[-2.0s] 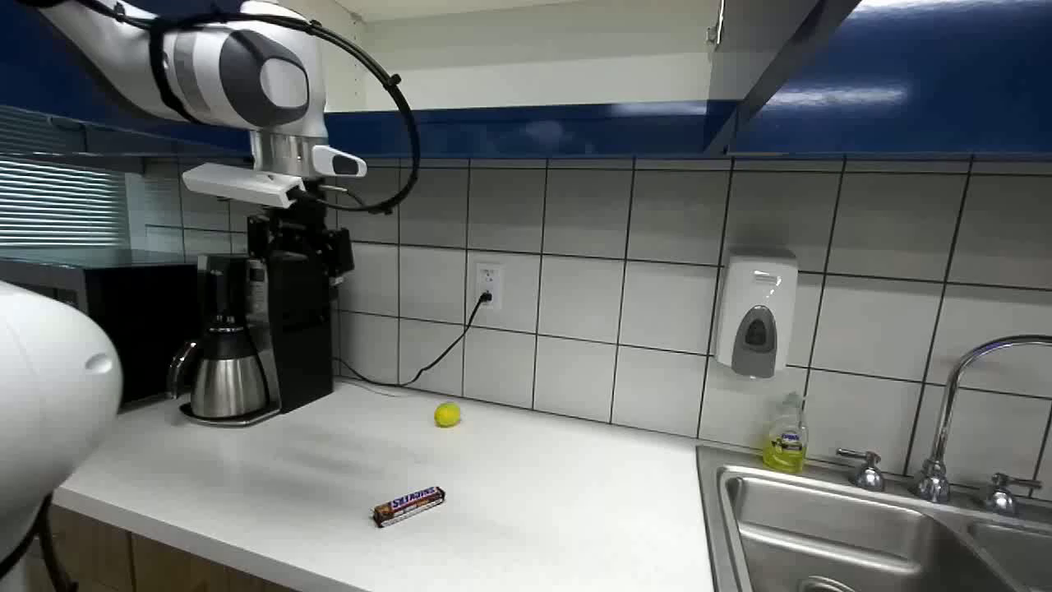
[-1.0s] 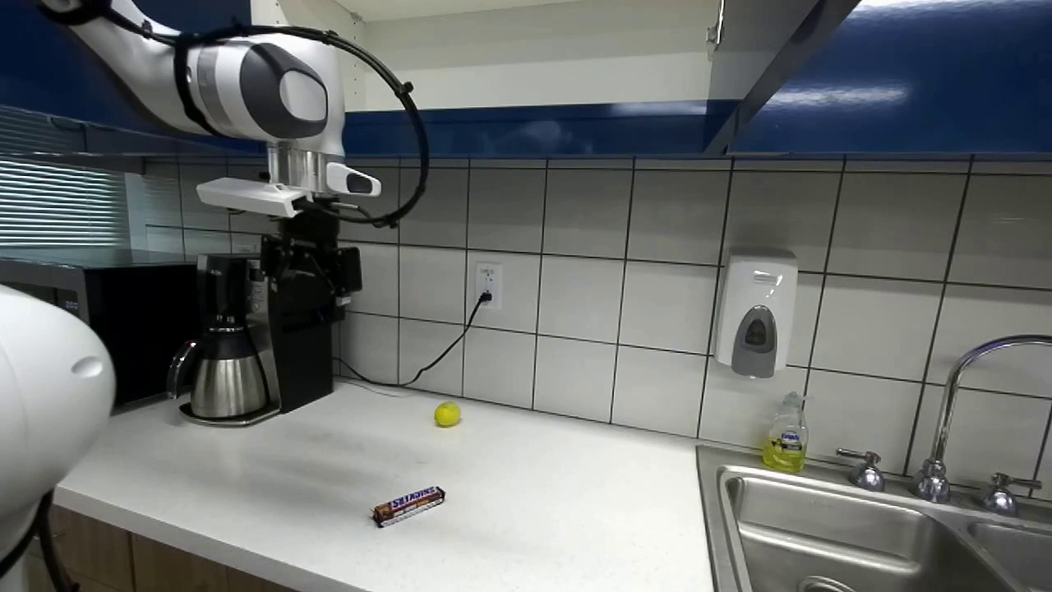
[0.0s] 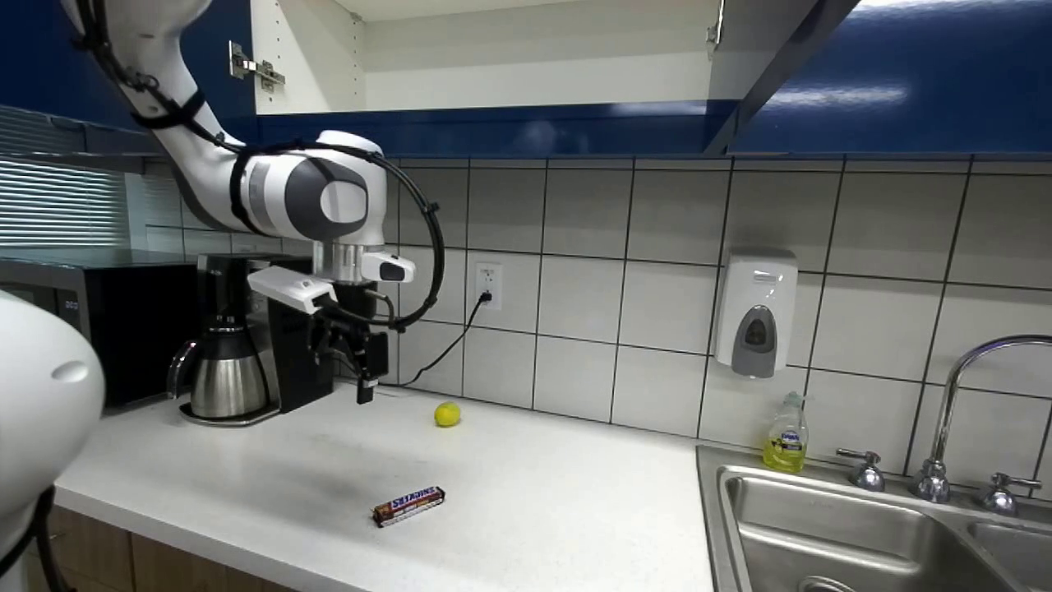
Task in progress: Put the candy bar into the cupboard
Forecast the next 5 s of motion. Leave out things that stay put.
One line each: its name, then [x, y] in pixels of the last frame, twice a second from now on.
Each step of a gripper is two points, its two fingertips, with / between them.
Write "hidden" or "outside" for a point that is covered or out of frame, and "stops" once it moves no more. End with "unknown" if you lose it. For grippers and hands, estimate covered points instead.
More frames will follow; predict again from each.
Snickers candy bar: [408, 505] [408, 505] [408, 505] [408, 505] [408, 505] [408, 505] [408, 505] [407, 503] [407, 497] [409, 486] [406, 459]
gripper: [366, 400]/[327, 383] [389, 438]/[354, 417] [405, 472]/[372, 449] [417, 492]/[387, 469] [416, 509]/[388, 484] [419, 514]/[393, 488] [422, 512]/[397, 487] [418, 511]/[398, 489] [414, 507]/[407, 499] [415, 496]/[408, 489] [418, 462]/[410, 457]

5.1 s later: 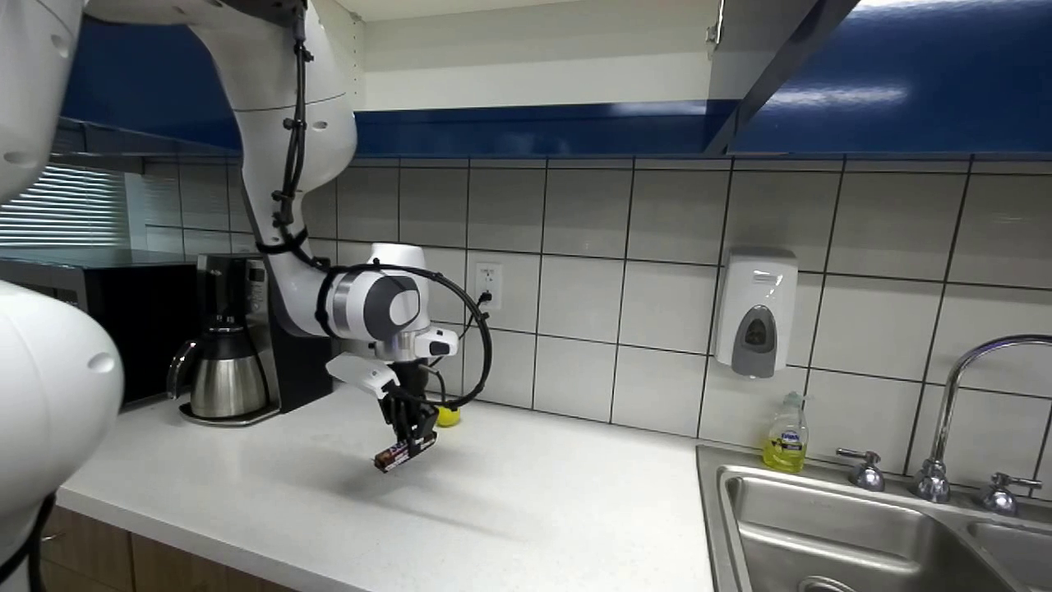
Snickers candy bar: [404, 451] [377, 435] [355, 418] [340, 339] [342, 217] [354, 117] [370, 79] [387, 57] [410, 62] [429, 79] [440, 92]
gripper: [414, 454]/[404, 450] [389, 438]/[377, 435] [369, 420]/[354, 418] [356, 343]/[341, 342] [356, 221]/[340, 221] [370, 116]/[355, 117] [377, 55]/[362, 56] [398, 46]/[384, 48] [423, 65]/[411, 67] [442, 81]/[430, 83] [452, 95]/[441, 96]

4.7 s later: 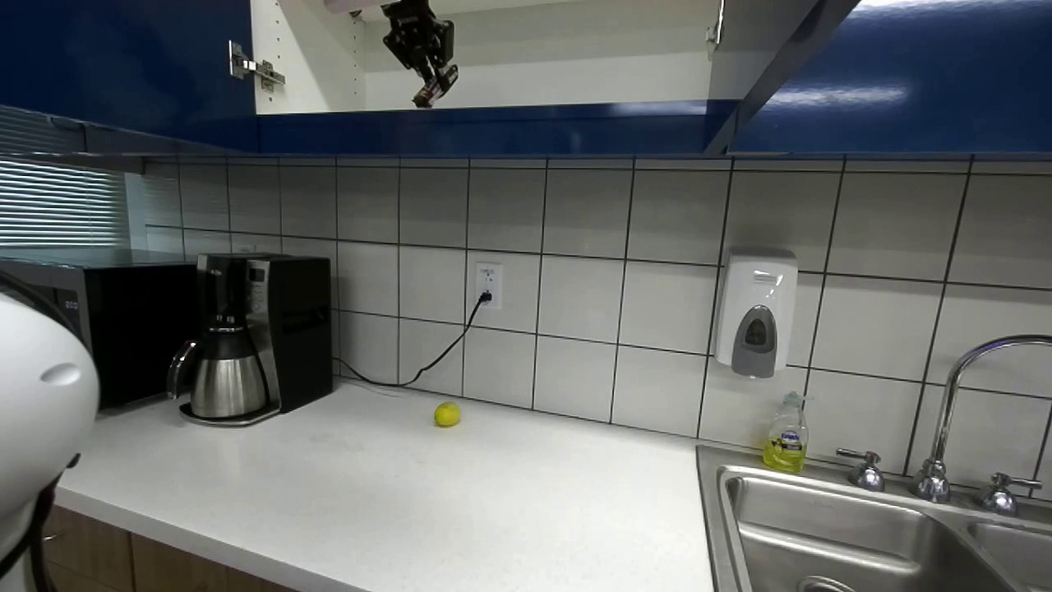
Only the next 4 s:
Snickers candy bar: [436, 87] [444, 96] [444, 107] stops
gripper: [447, 88]/[436, 90] [456, 99]/[445, 100] [468, 107]/[446, 109] [475, 98]/[440, 102] [462, 83]/[425, 87] [437, 66]/[397, 69] [393, 74]/[347, 76] [365, 153]/[309, 158] [366, 237]/[308, 238]

